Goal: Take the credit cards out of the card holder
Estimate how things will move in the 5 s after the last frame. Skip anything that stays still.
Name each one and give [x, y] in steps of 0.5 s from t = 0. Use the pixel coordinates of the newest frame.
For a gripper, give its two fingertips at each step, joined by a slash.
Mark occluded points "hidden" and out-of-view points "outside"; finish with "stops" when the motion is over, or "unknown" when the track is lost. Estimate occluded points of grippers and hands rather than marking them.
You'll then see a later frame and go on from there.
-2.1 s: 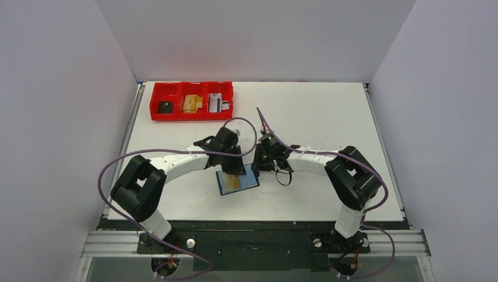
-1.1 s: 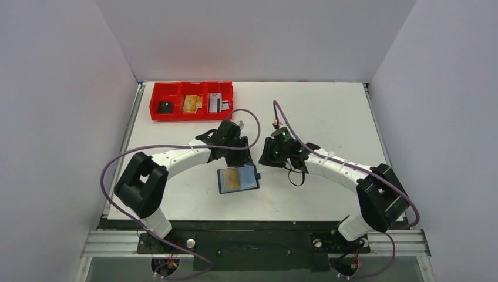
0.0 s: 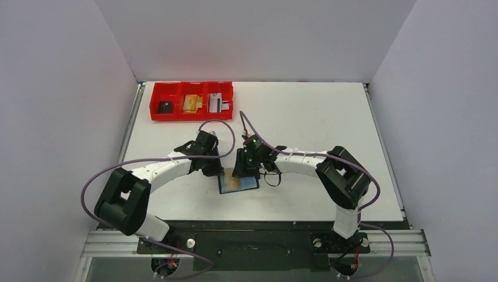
gold credit card: [231, 179] [233, 179] [235, 178] [236, 178] [236, 178] [237, 177] [239, 177] [239, 177] [240, 177] [243, 176] [246, 177]
robot's right gripper: [233, 175]/[237, 175] [237, 174]/[240, 174] [236, 173]/[238, 174] [238, 174]/[240, 174] [239, 174]/[239, 174] [241, 173]/[241, 173] [243, 172]/[244, 172] [243, 172]/[244, 172] [244, 172]/[244, 172] [248, 172]/[248, 172] [251, 172]/[251, 172]

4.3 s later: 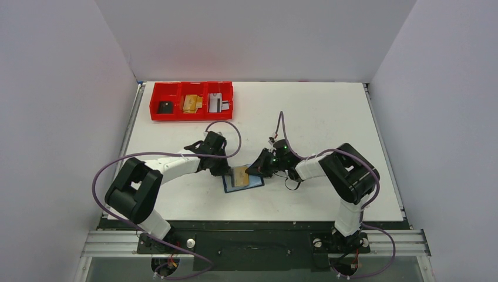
gold credit card: [241, 176] [245, 177] [249, 176] [251, 176] [255, 175] [259, 170] [255, 159] [251, 148] [248, 143] [240, 136] [228, 123]
robot's left gripper: [231, 174]/[231, 174] [232, 173]/[232, 173] [233, 172]/[233, 172] [233, 172]/[233, 172] [233, 172]/[233, 172] [231, 172]/[231, 172] [229, 155]/[236, 153] [238, 151]/[242, 148] [244, 146]/[246, 144] [244, 145]/[244, 145] [216, 106]/[216, 106]
robot's right gripper: [246, 171]/[246, 171] [250, 172]/[250, 172] [254, 172]/[254, 172] [254, 171]/[254, 171] [259, 170]/[259, 170] [266, 168]/[266, 168] [262, 159]/[262, 159] [255, 141]/[255, 141] [253, 137]/[253, 137] [251, 137]/[256, 144] [268, 140]/[279, 147]

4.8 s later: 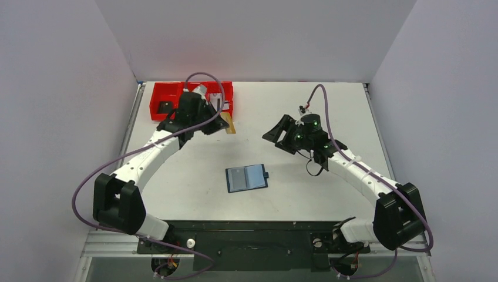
gold credit card: [228, 123] hidden hidden hidden [196, 104] stops
robot's left gripper: [228, 125]/[228, 125] [198, 96]/[198, 96] [191, 96]/[191, 96] [184, 101]/[188, 101] [185, 89]/[193, 89] [196, 110]/[204, 107] [203, 161]/[211, 159] [208, 168]/[216, 164] [217, 171]/[224, 168] [226, 174]/[231, 172] [230, 175]/[234, 174]
robot's right gripper: [264, 137]/[273, 143] [273, 144]/[284, 150] [276, 148]/[288, 154] [276, 151]/[288, 157] [270, 153]/[284, 158] [254, 161]/[268, 163] [237, 175]/[249, 174] [235, 177]/[244, 176] [241, 175]/[241, 175] stops

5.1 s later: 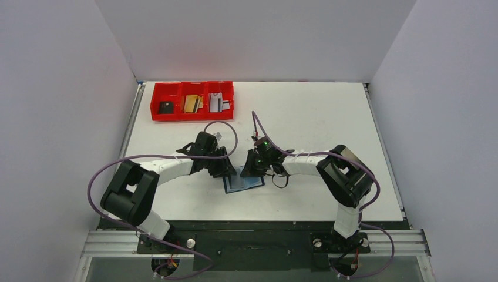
robot's left gripper: [231, 175]/[235, 173] [236, 174]/[236, 174] [234, 174]/[234, 174] [244, 168]/[244, 168] [253, 170]/[258, 169] [253, 166]/[261, 164] [232, 158]/[239, 156] [228, 171]/[228, 171] [230, 175]/[230, 175] stops
robot's right gripper: [241, 175]/[241, 175] [240, 175]/[240, 175] [242, 170]/[245, 171] [251, 159]/[255, 160] [263, 163]/[267, 164] [264, 163]/[268, 164] [243, 165]/[247, 166] [239, 175]/[243, 175] [240, 172]/[243, 173] [242, 171]/[245, 172] [244, 171]/[245, 171]

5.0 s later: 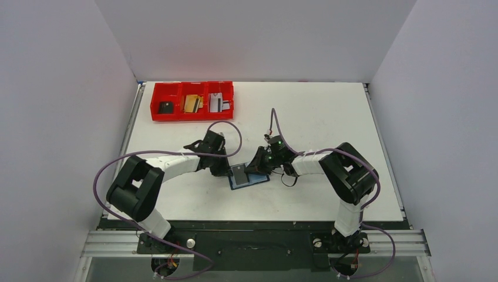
black credit card: [240, 175] [241, 174] [244, 173] [248, 172] [251, 172] stops
robot's left gripper: [233, 174]/[233, 174] [232, 174]/[232, 174] [233, 174]/[233, 174] [233, 173]/[233, 173] [232, 173]/[232, 173] [230, 173]/[230, 173] [243, 166]/[243, 166] [247, 170]/[247, 170] stops
robot's right gripper: [244, 171]/[245, 171] [245, 170]/[245, 170] [249, 170]/[249, 170] [253, 169]/[253, 169] [257, 169]/[257, 169] [257, 169]/[257, 169] [256, 170]/[256, 170] [256, 170]/[256, 170] [256, 170]/[256, 170] [257, 169]/[257, 169] [260, 169]/[260, 169]

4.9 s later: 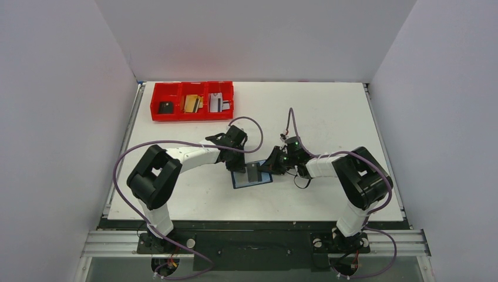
black credit card: [254, 172] [258, 172] [264, 171] [264, 166] [260, 157] [254, 145] [253, 143] [248, 145] [221, 113] hidden hidden
robot's left gripper: [244, 171]/[244, 171] [244, 171]/[244, 171] [245, 171]/[245, 171] [242, 158]/[246, 158] [242, 156]/[248, 152] [249, 149]/[253, 145] [252, 145]/[252, 145] [248, 146]/[248, 146] [212, 109]/[212, 109] [172, 92]/[172, 92] [161, 96]/[161, 96]
robot's right gripper: [260, 169]/[260, 169] [263, 168]/[263, 168] [269, 167]/[269, 167] [270, 165]/[270, 165] [264, 153]/[264, 153] [260, 141]/[260, 141] [259, 142]/[259, 142] [262, 141]/[270, 148] [271, 149]/[280, 155] [273, 150]/[284, 157] [275, 152]/[286, 159]

